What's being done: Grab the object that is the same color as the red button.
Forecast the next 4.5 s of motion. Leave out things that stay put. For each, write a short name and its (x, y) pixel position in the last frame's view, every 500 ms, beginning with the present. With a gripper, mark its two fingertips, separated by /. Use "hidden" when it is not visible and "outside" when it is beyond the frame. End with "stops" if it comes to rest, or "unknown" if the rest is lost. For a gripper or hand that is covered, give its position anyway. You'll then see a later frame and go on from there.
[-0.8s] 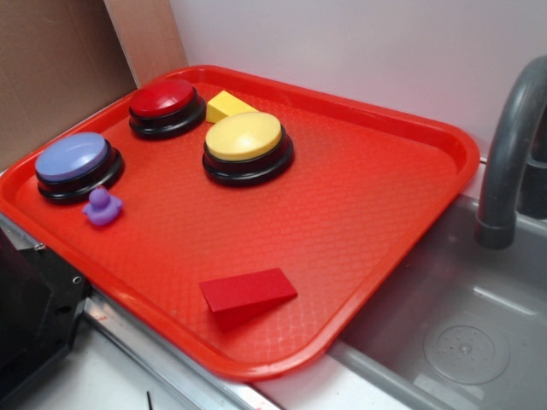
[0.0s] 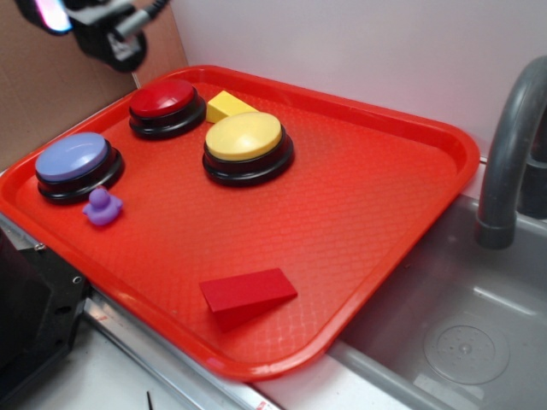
red wedge block: (246, 297) (246, 297) (246, 297) (246, 297) (246, 297) (246, 297) (246, 297) (239, 292) (220, 243) (191, 124)
robot's right gripper: (93, 43)/(142, 74) (172, 163)/(224, 209) (190, 245)/(232, 297) (196, 259)/(230, 311) (196, 261)/(231, 313) (212, 279)/(250, 333) (224, 294)/(261, 350) (226, 302)/(254, 346) (206, 251)/(235, 287) (158, 123)/(201, 143)

